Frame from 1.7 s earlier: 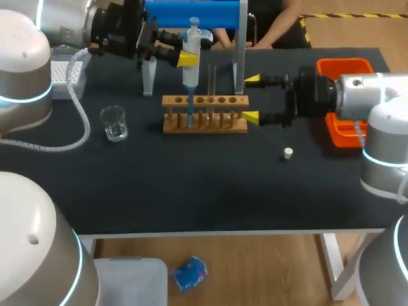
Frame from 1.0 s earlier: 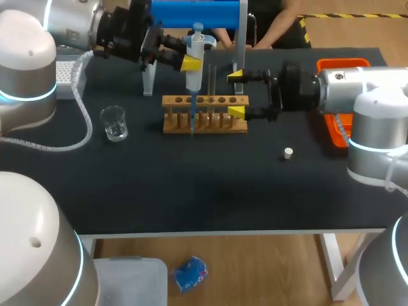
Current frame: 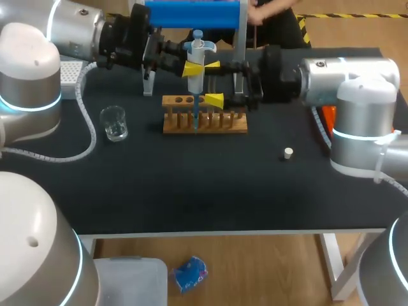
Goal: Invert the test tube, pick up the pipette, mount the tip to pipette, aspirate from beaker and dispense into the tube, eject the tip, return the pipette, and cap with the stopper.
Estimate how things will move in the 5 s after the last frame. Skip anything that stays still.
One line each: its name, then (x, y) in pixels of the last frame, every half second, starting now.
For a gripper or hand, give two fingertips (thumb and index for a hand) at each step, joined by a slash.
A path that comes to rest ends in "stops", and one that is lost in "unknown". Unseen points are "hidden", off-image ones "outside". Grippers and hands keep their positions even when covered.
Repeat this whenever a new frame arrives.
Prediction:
white and blue pipette: (196, 70) (196, 70) (196, 71) (196, 71) (196, 71) (197, 71) (197, 72) (208, 72) (243, 72) (283, 71) (320, 70)
translucent pipette tip: (196, 126) (196, 126) (194, 127) (193, 128) (193, 128) (195, 129) (198, 129) (206, 128) (236, 126) (270, 123) (301, 120)
robot's left gripper: (204, 59)/(203, 67) (204, 59)/(203, 67) (204, 59)/(203, 67) (204, 60)/(203, 68) (204, 60)/(203, 67) (204, 60)/(203, 67) (205, 58)/(203, 69) (206, 50)/(201, 77) (206, 49)/(201, 78) (222, 44)/(217, 73) (243, 38)/(238, 66)
robot's right gripper: (203, 97)/(201, 71) (191, 95)/(191, 70) (184, 91)/(186, 77) (184, 86)/(185, 78) (183, 88)/(186, 75) (185, 85)/(187, 78) (186, 88)/(188, 80) (195, 87)/(196, 80) (234, 86)/(234, 78) (283, 85)/(283, 77) (303, 85)/(302, 77)

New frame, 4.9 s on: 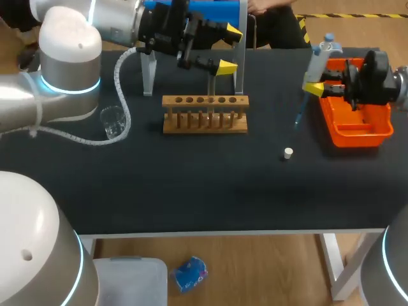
white and blue pipette: (316, 71) (337, 68) (358, 64) (379, 61) stops
translucent pipette tip: (297, 121) (317, 116) (337, 112) (356, 107) stops
robot's left gripper: (242, 38)/(238, 66) (242, 38)/(238, 66) (242, 38)/(238, 66) (242, 38)/(238, 66) (252, 31)/(249, 59) (304, 22)/(302, 48) (307, 22)/(305, 47) (344, 15)/(340, 39) (364, 9)/(358, 31) (373, 16)/(371, 31) (376, 28)/(376, 29)
robot's right gripper: (303, 85)/(302, 77) (317, 77)/(317, 70) (359, 73)/(358, 66) (365, 73)/(365, 67) stops

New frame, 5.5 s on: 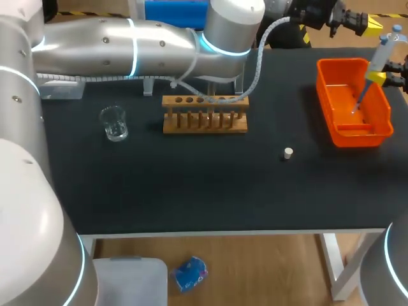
translucent pipette tip: (356, 107) (356, 107) (356, 107) (357, 108) (358, 108) (353, 129) stops
robot's left gripper: (383, 29)/(383, 29) (389, 28)/(389, 28) (390, 30)/(390, 30) (389, 31)/(389, 31) (387, 34)/(387, 34) (387, 37)/(387, 37) (390, 31)/(390, 31) (389, 30)/(389, 30) (373, 33)/(373, 33) (347, 41)/(347, 58) (334, 47)/(337, 72)

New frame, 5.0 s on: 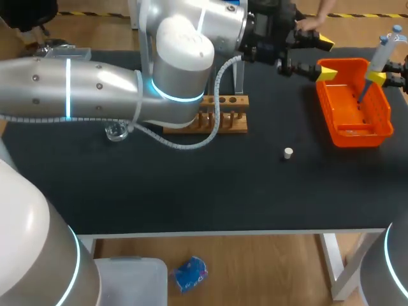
white and blue pipette: (379, 62) (379, 62) (379, 62) (379, 62) (379, 62) (379, 62) (372, 64) (357, 69) (332, 78) (311, 88) (289, 97)
hand on the right: (296, 22)/(295, 29) (281, 29)/(279, 40) (280, 30)/(278, 41) (279, 31)/(277, 43) stops
robot's left gripper: (334, 47)/(337, 72) (319, 52)/(319, 78) (282, 66)/(285, 91) (278, 68)/(282, 94) (264, 73)/(266, 100) (244, 80)/(247, 107) (240, 82)/(244, 110) stops
robot's right gripper: (366, 73)/(365, 67) (366, 73)/(365, 67) (366, 73)/(365, 67) (366, 73)/(365, 67) (366, 73)/(365, 67) (366, 73)/(365, 67) (366, 73)/(365, 67) (354, 78)/(353, 71) (307, 100)/(304, 92) (302, 100)/(300, 93) (275, 116)/(272, 108)

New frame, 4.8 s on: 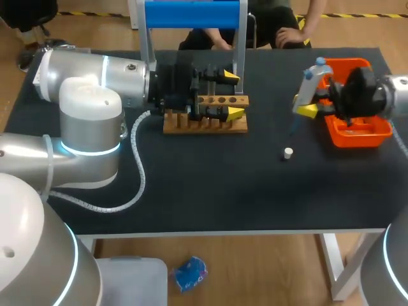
white and blue pipette: (307, 93) (261, 102) (245, 102) (242, 102) (241, 101) stops
robot's left gripper: (240, 82)/(244, 110) (240, 82)/(244, 110) (240, 84)/(246, 112) (241, 85)/(247, 113) (240, 85)/(247, 113) (240, 86)/(246, 111) (241, 88)/(246, 109) (243, 94)/(244, 102) stops
robot's right gripper: (294, 109)/(291, 101) (250, 118)/(246, 110) (234, 116)/(230, 108) (230, 118)/(227, 110) (229, 117)/(226, 109) (229, 116)/(227, 108) (226, 116)/(224, 108) (227, 117)/(225, 109) (234, 126)/(228, 102) (280, 128)/(276, 100) (323, 155)/(322, 129)

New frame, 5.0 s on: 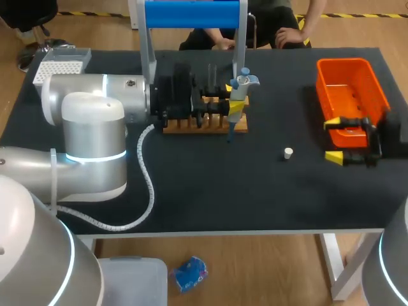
white and blue pipette: (238, 101) (238, 101) (222, 81) (211, 68) (202, 58) (189, 41) (181, 32) (176, 26) (169, 17) (169, 16) (158, 10)
robot's left gripper: (243, 94)/(244, 102) (243, 94)/(244, 102) (234, 76)/(236, 84) (214, 61)/(216, 68) (206, 53)/(208, 61) (188, 29)/(191, 36) (187, 23)/(189, 30) (177, 16)/(180, 23) (173, 6)/(177, 12) (175, 6)/(179, 12) (160, 2)/(165, 7)
robot's right gripper: (323, 155)/(322, 129) (319, 164)/(320, 139) (296, 125)/(297, 100) (276, 105)/(278, 80) (274, 99)/(277, 75) (253, 70)/(260, 47) (238, 57)/(246, 34) (236, 52)/(244, 30) (219, 42)/(229, 21) (215, 41)/(226, 21) (215, 41)/(226, 21)

